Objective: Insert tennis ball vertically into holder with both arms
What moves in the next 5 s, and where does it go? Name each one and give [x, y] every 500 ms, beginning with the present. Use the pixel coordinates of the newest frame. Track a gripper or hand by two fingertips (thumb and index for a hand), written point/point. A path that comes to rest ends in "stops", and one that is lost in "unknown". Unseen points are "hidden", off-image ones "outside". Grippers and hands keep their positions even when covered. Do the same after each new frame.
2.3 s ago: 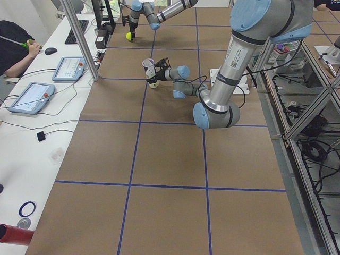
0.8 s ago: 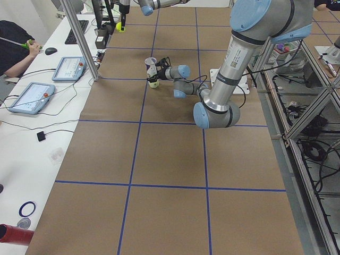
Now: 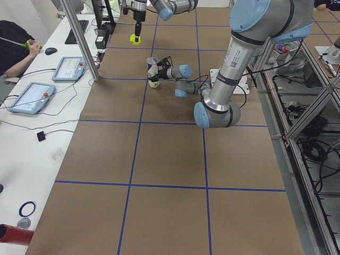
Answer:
yellow tennis ball: [135, 39] [144, 49] [148, 52] [151, 54] [152, 61] [154, 69] [154, 72] stops
robot's left gripper: [149, 79]/[157, 73] [150, 79]/[157, 72] [150, 78]/[157, 72] [150, 79]/[157, 73] [150, 79]/[157, 73] [150, 79]/[157, 73] [150, 79]/[157, 73] [150, 79]/[157, 73] [153, 78]/[161, 72] [162, 81]/[170, 76] [162, 91]/[170, 85]
robot's right gripper: [136, 42]/[137, 40] [144, 51]/[145, 49] [150, 57]/[150, 54] [152, 55]/[153, 52] [154, 55]/[155, 52] [155, 57]/[156, 52] [155, 56]/[156, 52] [155, 55]/[156, 50] [153, 51]/[154, 47] [152, 44]/[154, 40] [153, 31]/[152, 26]

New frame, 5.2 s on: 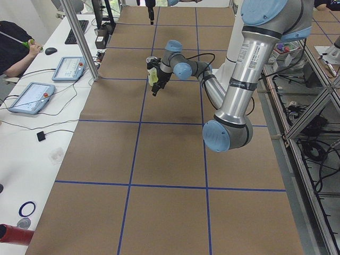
green-handled grabber stick: [15, 39] [15, 39] [15, 39] [15, 40] [15, 40] [14, 38] [12, 36] [10, 34] [8, 34] [7, 36] [6, 37]
person's right hand: [31, 43]/[41, 47] [31, 43]/[41, 47] [30, 42]/[41, 47] [29, 42]/[40, 47] [29, 42]/[39, 46] [26, 40]/[36, 46] [23, 37]/[31, 45] [19, 38]/[27, 46] [15, 38]/[23, 46] [12, 39]/[20, 46] [9, 39]/[17, 47]
robot's left gripper: [154, 96]/[162, 89] [131, 123]/[141, 113] [116, 154]/[129, 142] [117, 173]/[129, 158] [126, 183]/[134, 166] [137, 178]/[143, 161] [145, 171]/[150, 154] stops
robot's right gripper: [152, 24]/[150, 19] [153, 9]/[150, 5] [156, 6]/[154, 2] [161, 4]/outside [162, 3]/outside [164, 4]/[163, 0] [165, 4]/[165, 1] [166, 4]/outside stops

